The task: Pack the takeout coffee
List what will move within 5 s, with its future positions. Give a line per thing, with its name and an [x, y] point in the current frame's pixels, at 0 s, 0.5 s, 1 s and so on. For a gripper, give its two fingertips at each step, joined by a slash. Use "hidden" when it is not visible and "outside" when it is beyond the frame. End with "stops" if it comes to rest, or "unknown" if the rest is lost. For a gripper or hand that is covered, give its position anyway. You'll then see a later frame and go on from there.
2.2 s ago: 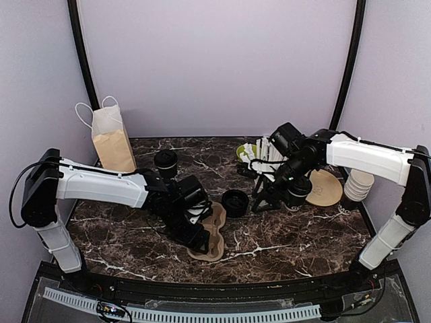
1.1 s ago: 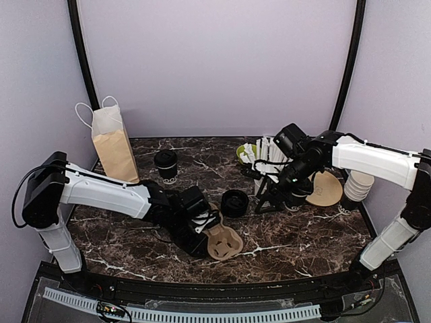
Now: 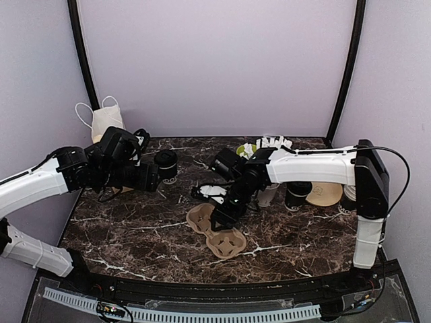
brown cardboard cup carrier: [216, 231] [221, 229] [223, 229] [223, 229] [223, 229] [223, 229] [223, 229] [223, 229] [223, 226] [230, 217] [239, 210]
left gripper: [156, 188]/[160, 176] [155, 188]/[160, 176] [156, 189]/[161, 177] [153, 185]/[158, 172] [150, 184]/[156, 170] [149, 186]/[155, 172] [148, 186]/[154, 172] [147, 186]/[154, 172] [144, 168]/[150, 154] [110, 112]/[112, 97] [91, 107]/[93, 96]
right gripper: [217, 231]/[212, 224] [235, 232]/[230, 225] [239, 230]/[234, 224] [227, 225]/[222, 221] [225, 229]/[220, 224] [225, 232]/[220, 227] [225, 235]/[220, 229] [224, 236]/[219, 231] [223, 231]/[219, 227] [231, 223]/[228, 219] [239, 216]/[237, 212]

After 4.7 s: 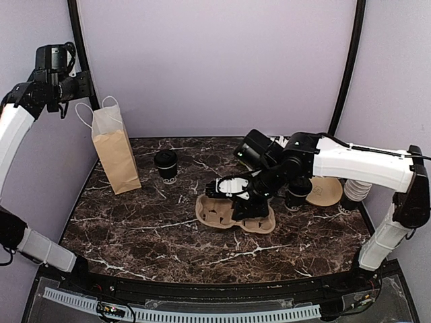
brown cardboard cup carrier: [235, 214] [241, 208] [240, 193] [240, 169] [253, 117] [260, 87] [253, 94] [234, 122] [222, 145] [218, 162] [219, 165]
brown paper bag with white handles: [115, 151] [115, 151] [105, 140] [104, 130] [151, 151] [176, 192] [202, 213] [212, 219] stops
left gripper: [91, 91]/[90, 77] [91, 118]/[95, 110] [85, 111]/[89, 106] [86, 99]/[88, 95] [128, 112]/[128, 108] [173, 147]/[174, 143] [207, 168]/[209, 165] [223, 170]/[226, 167] [198, 149]/[200, 140] [165, 151]/[168, 140] [175, 174]/[175, 159]
right gripper: [236, 220]/[233, 216] [242, 214]/[240, 210] [240, 198]/[239, 194] [241, 173]/[240, 169] [256, 122]/[255, 118] [264, 93]/[264, 89] [262, 100]/[261, 95] [244, 127]/[242, 122] [230, 150]/[228, 145] [222, 164]/[221, 160] [221, 166]/[221, 162]

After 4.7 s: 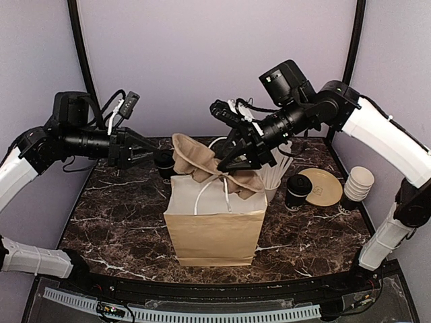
brown cardboard cup carrier: [217, 167] [220, 164] [222, 161] [223, 160] [224, 164] [224, 173] [218, 178] [213, 175] [207, 171] [210, 181] [215, 193]
left gripper: [155, 156]/[158, 146] [185, 183]/[184, 165] [212, 207]/[206, 182] [213, 205]/[208, 183] [216, 213]/[214, 198] [218, 213]/[217, 204] [216, 213]/[216, 206] [213, 210]/[213, 205] [209, 207]/[209, 203] [205, 206]/[205, 198] [201, 205]/[200, 192]
right gripper: [220, 169]/[219, 165] [222, 165]/[221, 161] [224, 161]/[224, 157] [224, 161]/[223, 157] [224, 166]/[222, 162] [222, 175]/[221, 171] [214, 179]/[213, 175] [212, 176]/[211, 171] [207, 169]/[206, 165] [209, 181]/[207, 177] [211, 194]/[209, 190]

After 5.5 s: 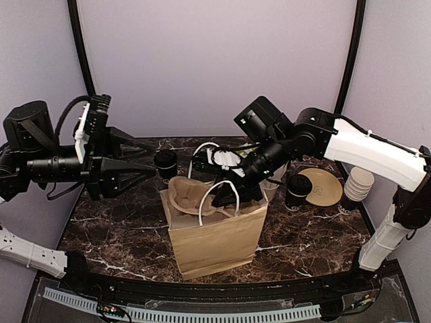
brown cardboard cup carrier: [213, 201] [217, 208] [220, 213] [222, 216] hidden hidden hidden hidden hidden hidden hidden
brown paper bag with white handles: [214, 226] [217, 229] [221, 228] [222, 228] [224, 229] [227, 230] [229, 230] [231, 230] [230, 231] [228, 231] [223, 228]
left gripper: [156, 172]/[155, 148] [130, 151]/[125, 129] [134, 156]/[127, 135] [167, 169]/[152, 145] [164, 166]/[145, 145] [148, 159]/[129, 140] [138, 155]/[118, 138] [141, 159]/[120, 141] [162, 164]/[149, 149] [189, 170]/[187, 159] [208, 170]/[214, 162]
right gripper: [214, 206]/[212, 202] [220, 213]/[218, 209] [221, 223]/[218, 218] [222, 226]/[220, 221] [225, 233]/[222, 228] [228, 241]/[224, 236] [230, 249]/[225, 244] [231, 255]/[226, 251] [233, 245]/[229, 240] [235, 228]/[232, 223] [241, 208]/[239, 201]

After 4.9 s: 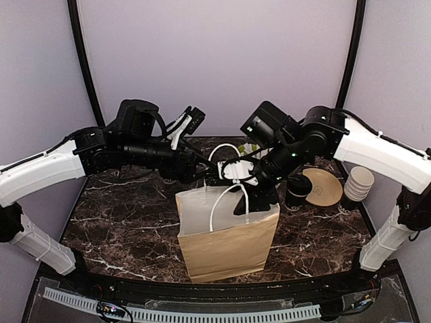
brown cardboard cup carrier: hidden hidden [205, 215] [200, 227] [197, 237] [198, 233] [196, 236] hidden hidden hidden hidden
brown paper bag with white handles: [227, 231] [212, 217] [197, 203] [195, 229] [199, 248] [203, 233] [193, 216] [186, 213] stops
left gripper: [209, 174]/[215, 166] [206, 159]/[210, 152] [204, 144]/[205, 139] [201, 186]/[201, 181] [198, 205]/[199, 200] [200, 179]/[201, 175] [190, 160]/[190, 156] [178, 165]/[180, 154] [154, 148]/[160, 140] [157, 147]/[161, 140] [158, 148]/[163, 142]
right gripper: [237, 215]/[234, 211] [254, 186]/[252, 174] [270, 156]/[270, 136] [266, 160]/[266, 141] [269, 162]/[270, 144] [296, 165]/[295, 154] [317, 178]/[308, 174] [317, 167]/[306, 161] [313, 188]/[299, 177] [312, 190]/[298, 178] [310, 190]/[296, 179]

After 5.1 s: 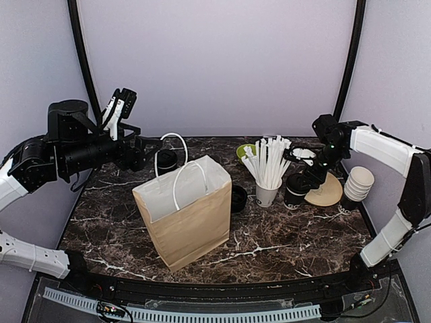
black lidded coffee cup: [296, 191] [295, 191] [295, 191] [295, 191] [295, 191] [295, 192] [294, 202] [290, 215] [289, 219] stops
left gripper: [158, 149]/[163, 142] [158, 149]/[163, 143] [160, 148]/[164, 141] [161, 148]/[166, 141] [162, 149]/[166, 142] [161, 150]/[165, 143] [162, 149]/[167, 142] [165, 152]/[170, 144] [167, 153]/[173, 145] [167, 152]/[172, 144] [165, 149]/[170, 141]
right gripper: [310, 190]/[296, 179] [316, 189]/[302, 180] [309, 192]/[295, 181] [306, 192]/[292, 181] [306, 192]/[292, 181] [306, 192]/[293, 181] [304, 201]/[290, 189] [301, 213]/[287, 201] [302, 216]/[289, 204] [304, 216]/[291, 204] [301, 220]/[287, 208]

